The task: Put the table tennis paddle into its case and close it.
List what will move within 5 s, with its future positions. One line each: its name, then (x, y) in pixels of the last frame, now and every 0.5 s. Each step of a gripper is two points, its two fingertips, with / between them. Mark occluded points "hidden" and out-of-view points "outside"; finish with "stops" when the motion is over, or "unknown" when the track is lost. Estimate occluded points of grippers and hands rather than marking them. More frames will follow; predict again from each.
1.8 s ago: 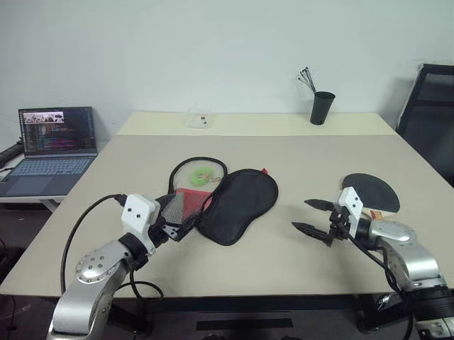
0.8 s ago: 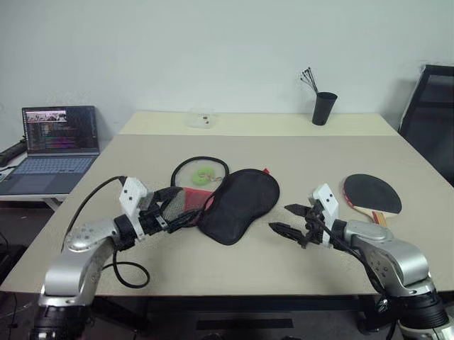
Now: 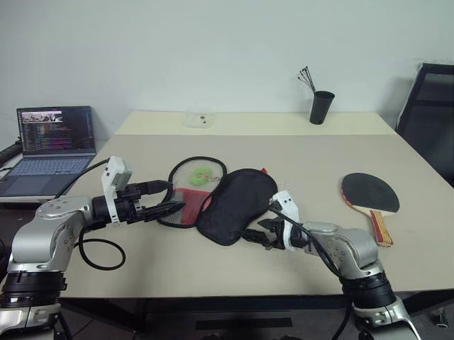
red and black paddle case: (219, 200) (215, 199) (224, 198) (245, 196) (256, 196) (256, 194) (256, 193) stops
table tennis paddle: (371, 200) (368, 199) (367, 199) (367, 199) (367, 199) (367, 199) (367, 199) (367, 199) (363, 197) (355, 195) (318, 177)
left gripper: (172, 184)/(185, 204) (172, 184)/(185, 205) (178, 186)/(191, 209) (194, 186)/(206, 210) (208, 185)/(219, 210) (220, 185)/(229, 212) (231, 185)/(240, 214) (243, 185)/(249, 215) (245, 187)/(250, 218) (238, 187)/(244, 217) (228, 188)/(236, 218)
right gripper: (258, 222)/(238, 233) (236, 225)/(229, 229) (248, 220)/(245, 223) (280, 213)/(279, 215) (304, 207)/(301, 210) (326, 196)/(321, 201) (348, 186)/(340, 193) (369, 193)/(354, 210) (364, 203)/(354, 215) (358, 207)/(352, 213) (326, 194)/(319, 198)

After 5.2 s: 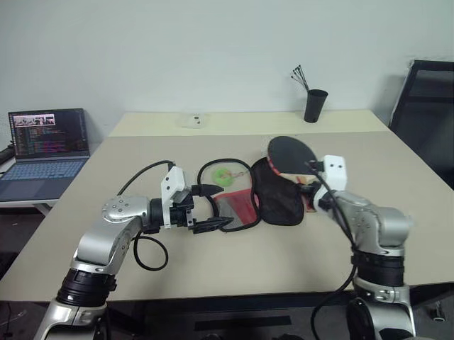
red and black paddle case: (253, 193) (253, 193) (253, 193) (253, 193) (253, 193) (253, 193) (253, 193) (256, 193) (261, 193) (268, 191) (284, 185)
table tennis paddle: (296, 165) (287, 175) (280, 181) (279, 184) (278, 184) (279, 184) (279, 184) (282, 184) (287, 185) stops
left gripper: (224, 189)/(233, 219) (225, 190)/(234, 221) (225, 191)/(235, 222) (225, 191)/(235, 222) (223, 191)/(234, 221) (212, 190)/(224, 216) (197, 190)/(212, 210) (204, 198)/(215, 211) (215, 198)/(220, 205) (232, 193)/(234, 195) (266, 176)/(267, 178)
right gripper: (304, 185)/(298, 188) (294, 192)/(288, 196) (287, 195)/(281, 199) (285, 195)/(279, 199) (284, 178)/(264, 195) (303, 167)/(276, 184) (297, 166)/(278, 187) (300, 172)/(282, 194) (307, 180)/(290, 204) (317, 186)/(302, 209) (336, 186)/(317, 208)

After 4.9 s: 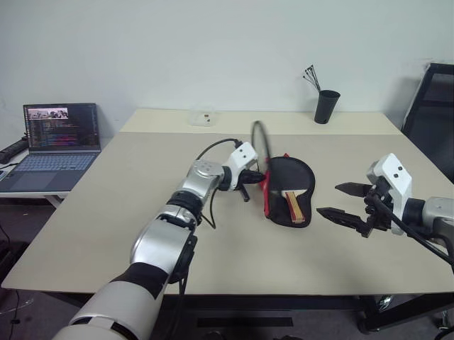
red and black paddle case: (284, 185) (286, 186) (284, 188) (283, 188) (281, 188) (276, 188) (268, 189) (254, 193) (236, 212) (240, 233) (244, 240)
table tennis paddle: (289, 185) (286, 184) (285, 184) (284, 184) (282, 184) (276, 185) (268, 186) (255, 190) (236, 208) (240, 227) (244, 233)
left gripper: (265, 176)/(265, 178) (271, 175)/(272, 177) (235, 177)/(236, 179) (231, 174)/(231, 176) (229, 171)/(229, 173) (226, 172)/(226, 174) (221, 177)/(221, 180) (211, 197)/(211, 199) (207, 216)/(207, 219) (211, 224)/(211, 226) (212, 225)/(212, 227)
right gripper: (335, 187)/(316, 210) (342, 183)/(321, 202) (324, 181)/(303, 193) (317, 187)/(298, 193) (304, 187)/(289, 196) (291, 191)/(283, 196) (278, 195)/(274, 198) (264, 201)/(261, 204) (248, 218)/(245, 221) (253, 238)/(251, 241) (258, 245)/(255, 248)

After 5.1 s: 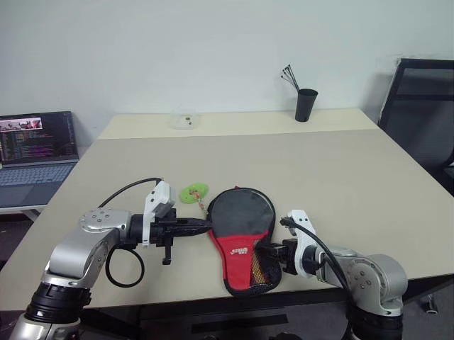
left gripper: (212, 225)/(212, 227) (206, 220)/(206, 222) (187, 194)/(192, 197) (183, 183)/(202, 193) (193, 187)/(204, 193) (202, 190)/(205, 193) (210, 187)/(212, 189) (225, 181)/(227, 184) (248, 177)/(250, 179) (271, 178)/(273, 180) (290, 187)/(291, 191)
right gripper: (258, 245)/(255, 249) (270, 225)/(250, 243) (246, 208)/(231, 229) (242, 208)/(226, 228) (244, 207)/(227, 226) (246, 206)/(228, 224) (243, 214)/(227, 231) (243, 220)/(227, 237) (246, 224)/(230, 241) stops

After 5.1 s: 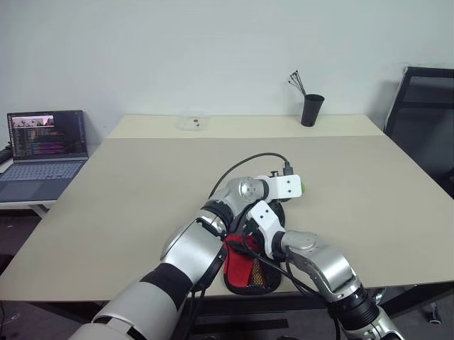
left gripper: (294, 189)/(294, 193) (273, 183)/(280, 200) (255, 185)/(264, 206) (248, 198)/(258, 217) (248, 199)/(258, 219) (249, 200)/(258, 221) (251, 201)/(259, 222) (257, 205)/(265, 227) (261, 205)/(269, 227) stops
right gripper: (243, 226)/(227, 242) (260, 217)/(244, 236) (281, 206)/(265, 229) (301, 189)/(288, 210) (291, 192)/(282, 207) (280, 193)/(275, 204) (280, 197)/(278, 200) (302, 209)/(300, 212) (315, 245)/(313, 248) (313, 288)/(311, 292) (305, 315)/(304, 320)

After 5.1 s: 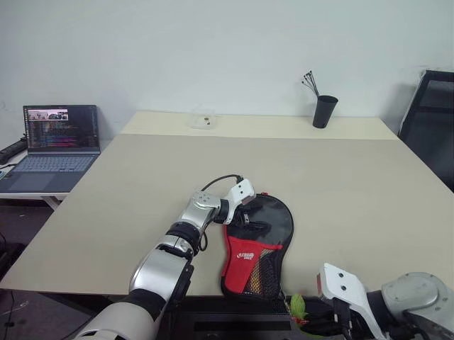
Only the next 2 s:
left gripper: (263, 205)/(271, 227) (264, 205)/(272, 227) (265, 205)/(273, 227) (228, 206)/(239, 227) (199, 206)/(214, 227)
right gripper: (304, 321)/(302, 326) (296, 316)/(295, 334) (296, 249)/(288, 277) (296, 208)/(286, 233) (300, 187)/(289, 208)

